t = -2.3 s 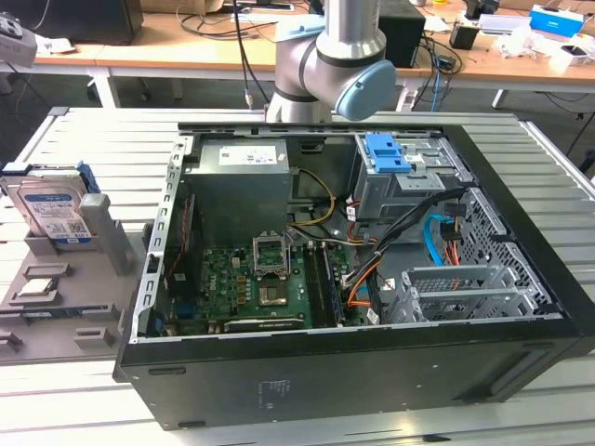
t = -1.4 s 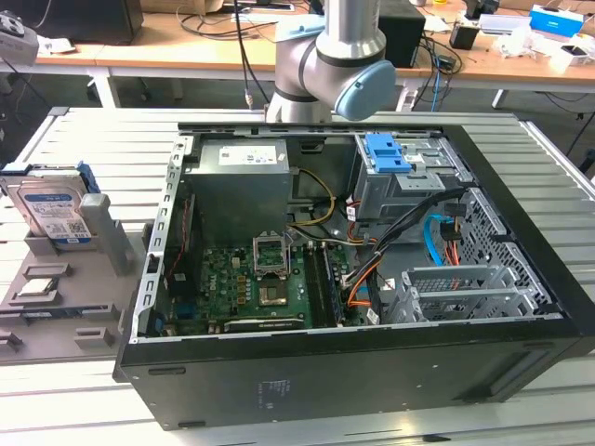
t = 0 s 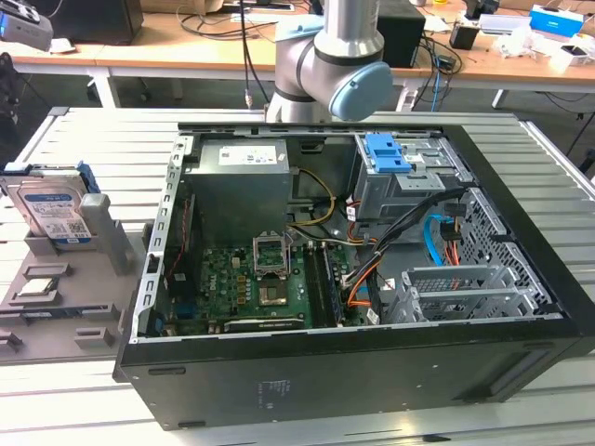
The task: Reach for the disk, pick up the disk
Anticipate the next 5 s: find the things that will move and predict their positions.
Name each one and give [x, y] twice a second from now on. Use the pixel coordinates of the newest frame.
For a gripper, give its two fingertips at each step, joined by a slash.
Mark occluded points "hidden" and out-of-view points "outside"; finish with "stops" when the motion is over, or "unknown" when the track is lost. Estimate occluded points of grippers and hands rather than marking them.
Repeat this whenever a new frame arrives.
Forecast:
black two-finger gripper: [0, 171]/[19, 147] [2, 175]/[22, 149] [4, 179]/[25, 153] [6, 181]/[27, 155] [8, 183]/[28, 158] [10, 185]/[30, 160] [12, 188]/[31, 162] [13, 190]/[32, 164] [15, 191]/[33, 166] [19, 197]/[36, 171] [23, 201]/[40, 175]

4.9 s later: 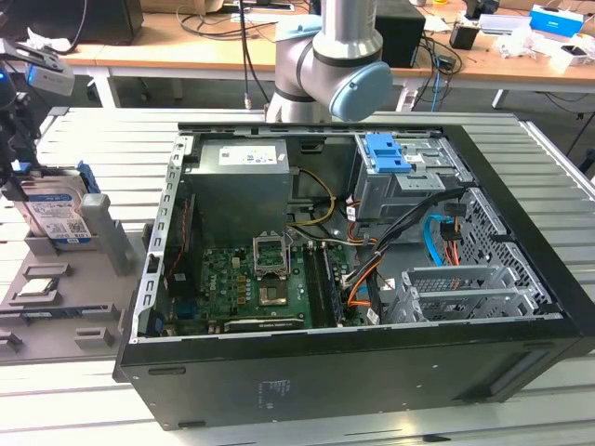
hard disk in blue caddy: [59, 208] [59, 208] [59, 208] [59, 208] [59, 208] [59, 208] [59, 208] [59, 207] [59, 205] [57, 201] [55, 196]
black two-finger gripper: [22, 201]/[39, 175] [25, 204]/[41, 178] [27, 205]/[42, 181] [28, 204]/[41, 183] [29, 204]/[39, 185] [30, 203]/[37, 187] [31, 202]/[36, 188] [30, 201]/[36, 187] [30, 200]/[35, 186] [27, 195]/[33, 181] [24, 189]/[30, 175]

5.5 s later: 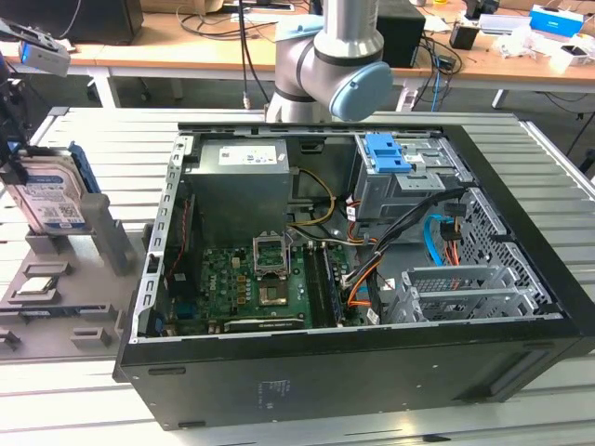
hard disk in blue caddy: [53, 191] [51, 185] [49, 179] [46, 172] [44, 164] [41, 157] [38, 149] [36, 140] [33, 131] [30, 123] [26, 113]
black two-finger gripper: [21, 184]/[27, 170] [18, 177]/[24, 163] [14, 170]/[20, 156] [10, 162]/[16, 148] [6, 154]/[13, 140] [3, 146]/[9, 132] [0, 139]/[6, 125] outside outside outside outside

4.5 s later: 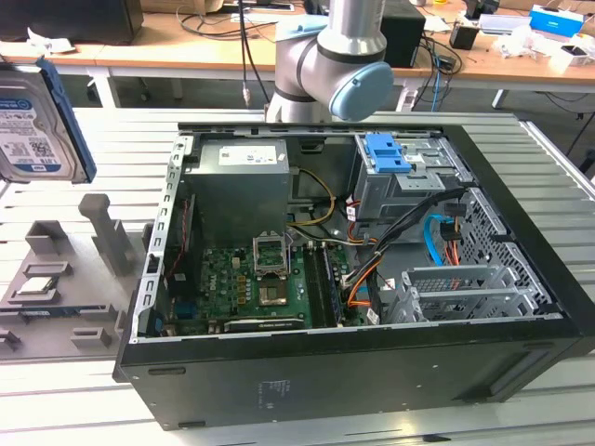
hard disk in blue caddy: [30, 123] [26, 113] [22, 103] [19, 93] [14, 81] [9, 67] [8, 65] [11, 64] [23, 64] [35, 64] [48, 63]

